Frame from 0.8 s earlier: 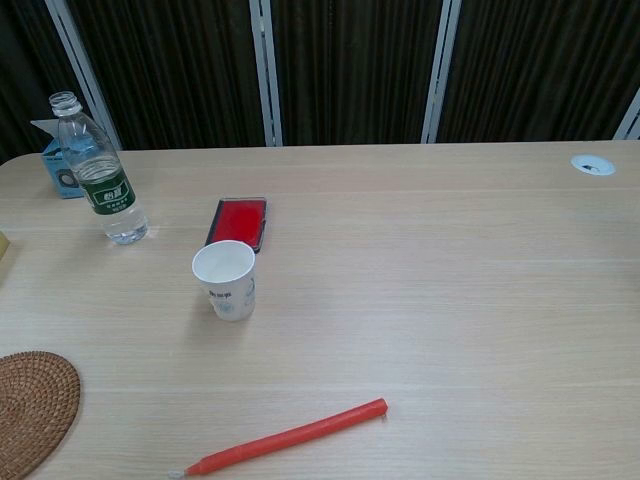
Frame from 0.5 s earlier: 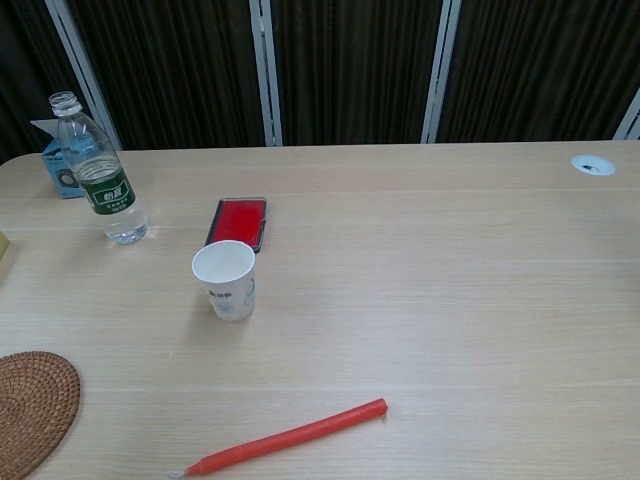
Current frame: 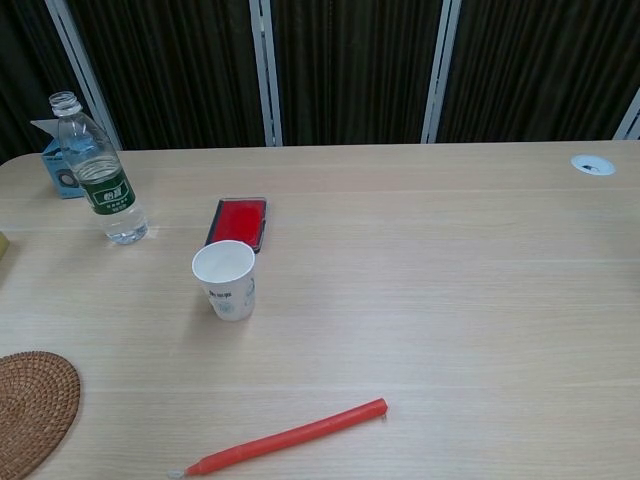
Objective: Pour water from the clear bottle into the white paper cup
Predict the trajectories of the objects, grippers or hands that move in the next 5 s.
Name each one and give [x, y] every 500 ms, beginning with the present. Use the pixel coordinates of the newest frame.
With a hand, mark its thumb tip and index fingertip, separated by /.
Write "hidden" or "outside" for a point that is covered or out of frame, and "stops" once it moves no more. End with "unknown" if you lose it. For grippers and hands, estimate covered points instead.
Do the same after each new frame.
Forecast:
clear water bottle with green label: [102, 176] [102, 176] [102, 176] [102, 176] [104, 176] [106, 163] [98, 151] [119, 167] [137, 182] [149, 192] [154, 194]
five-fingered robot hand: outside [78, 183]/[62, 114] [101, 184]/[86, 124] [119, 180]/[107, 135] [126, 173]/[120, 146] [129, 160]/[124, 139] [124, 162]/[123, 126] [142, 187]/[154, 143] [157, 210]/[181, 159] [163, 224]/[194, 173] [161, 229]/[199, 185]

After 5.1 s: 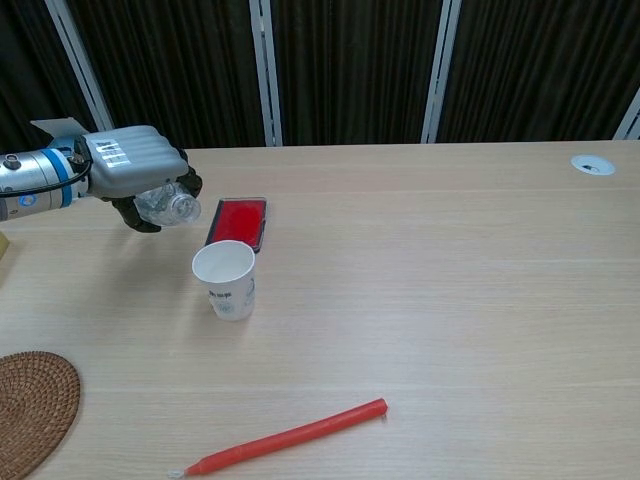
clear water bottle with green label: [154, 194] [162, 197] [163, 194] [164, 191] [166, 191] [157, 184] [140, 167] [130, 178] [130, 188] [126, 192] [125, 193]
five-fingered robot hand: [161, 229]/[200, 186] [167, 233]/[208, 193] [166, 229]/[211, 192] [166, 223]/[213, 189] [169, 223]/[213, 187] [168, 215]/[200, 175] [163, 182]/[172, 154] [155, 179]/[156, 159] [155, 195]/[162, 155] [128, 185]/[135, 122] [55, 157]/[67, 77]

